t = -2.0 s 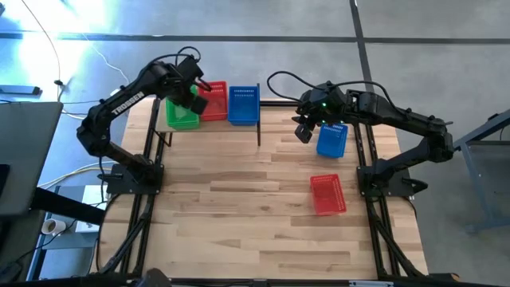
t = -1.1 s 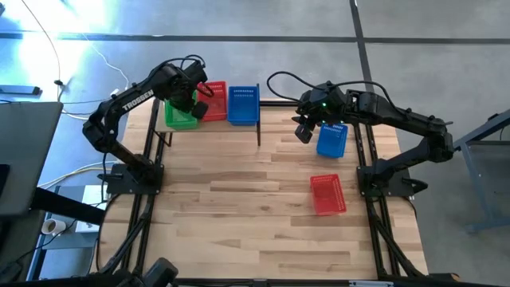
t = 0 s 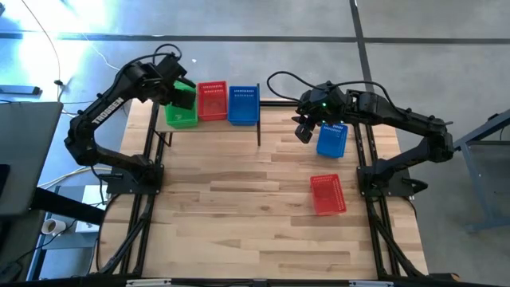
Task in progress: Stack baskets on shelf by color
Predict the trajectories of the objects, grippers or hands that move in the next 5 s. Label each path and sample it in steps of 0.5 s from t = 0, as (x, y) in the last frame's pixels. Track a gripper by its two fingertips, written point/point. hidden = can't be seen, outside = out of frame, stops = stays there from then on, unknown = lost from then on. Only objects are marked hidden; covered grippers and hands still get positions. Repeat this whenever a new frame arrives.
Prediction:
robot's left gripper: (170, 99)/(177, 100) (163, 96)/(169, 97) (164, 97)/(169, 97) (164, 97)/(169, 98) (166, 97)/(170, 98) (163, 93)/(168, 94) (166, 94)/(170, 95) (163, 91)/(166, 92) (168, 101)/(171, 101) (167, 111)/(172, 112) (156, 116)/(165, 116)

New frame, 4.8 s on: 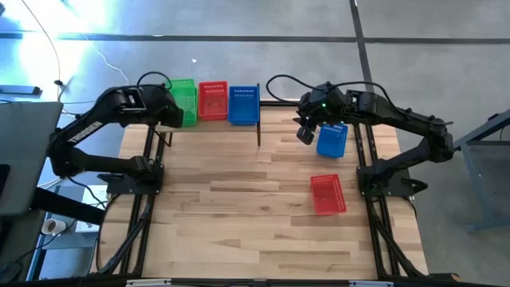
robot's left gripper: (159, 115)/(167, 116) (161, 111)/(170, 110) (164, 108)/(173, 108) (164, 106)/(170, 106) (166, 104)/(166, 104) (164, 104)/(165, 104) (161, 108)/(161, 108) (160, 106)/(163, 106) (160, 107)/(167, 107) (181, 104)/(187, 104) (187, 102)/(193, 103)

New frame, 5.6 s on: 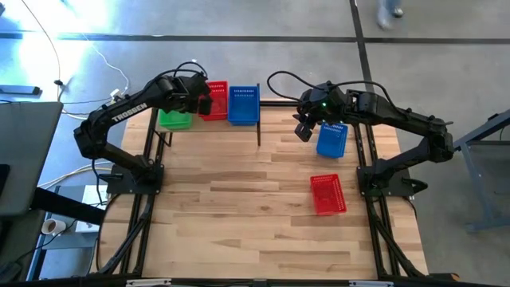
robot's left gripper: (184, 104)/(190, 105) (182, 103)/(188, 105) (193, 97)/(199, 98) (208, 104)/(213, 106) (211, 109)/(216, 111) (206, 113)/(212, 115) (206, 113)/(211, 115) (202, 108)/(208, 110) (194, 108)/(200, 109) (199, 110)/(205, 111) (205, 115)/(211, 117)

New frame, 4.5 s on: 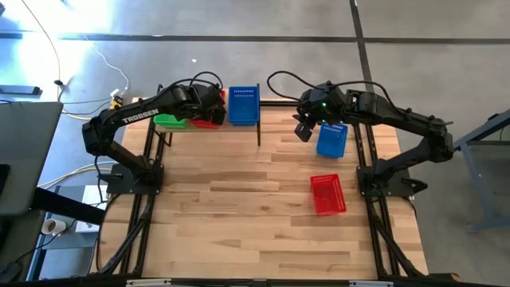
robot's left gripper: (199, 110)/(205, 111) (205, 115)/(211, 117) (213, 116)/(219, 117) (211, 112)/(216, 114) (203, 107)/(208, 110) (203, 122)/(207, 127) (207, 137)/(209, 143) stops
robot's right gripper: (293, 116)/(296, 111) (293, 116)/(296, 111) (293, 116)/(296, 111) (293, 116)/(296, 111) (302, 132)/(307, 129) (311, 159)/(317, 157) (319, 179)/(325, 176) (326, 180)/(331, 177) (336, 184)/(341, 182) (336, 189)/(342, 189) (335, 193)/(341, 193)

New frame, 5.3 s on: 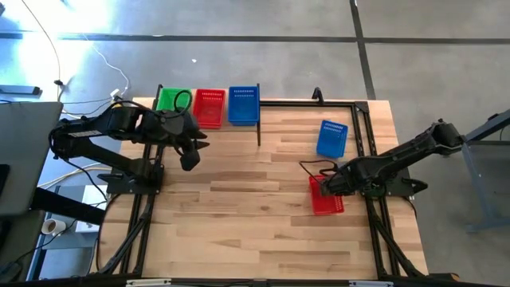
red plastic basket: (326, 195) (310, 188) (288, 173) (267, 160) (245, 151) (234, 142) (229, 122) (228, 108) (223, 98) (218, 98) (215, 96)
robot's left gripper: (207, 137)/(209, 144) (209, 138)/(211, 145) (206, 138)/(208, 144) (198, 137)/(200, 143) (195, 139)/(196, 145) (194, 134)/(196, 139) (200, 120)/(204, 125) (205, 115)/(209, 120) (207, 103)/(212, 108) (203, 93)/(208, 97) (205, 91)/(206, 92)
robot's right gripper: (338, 193)/(339, 193) (323, 188)/(323, 188) (301, 172)/(301, 172) (280, 160)/(280, 160) (259, 145)/(259, 145) (249, 139)/(249, 139) (242, 118)/(242, 118) (246, 105)/(246, 105) (241, 96)/(241, 96) (236, 98)/(236, 98) (234, 98)/(234, 98)

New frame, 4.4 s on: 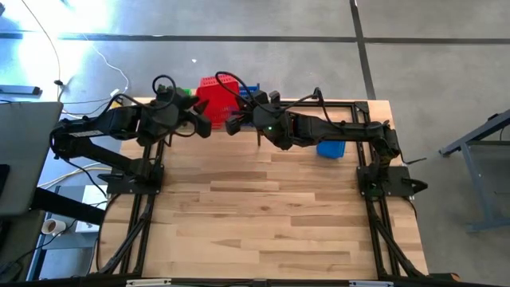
red plastic basket: (218, 98) (216, 96) (213, 93) (208, 88) (203, 90) (204, 94) (204, 97) (203, 99) (204, 103) (207, 106) (207, 107)
robot's left gripper: (203, 95)/(209, 99) (206, 92)/(206, 92) (203, 88)/(203, 88) (195, 73)/(195, 73) (187, 77)/(187, 77) (194, 87)/(194, 87) (187, 92)/(187, 92) (191, 96)/(191, 96) (193, 98)/(193, 98) (195, 100)/(196, 100) (195, 98)/(198, 99)
robot's right gripper: (236, 97)/(236, 97) (234, 98)/(234, 98) (232, 98)/(237, 95) (243, 98)/(252, 90) (256, 106)/(264, 98) (263, 112)/(270, 104) stops

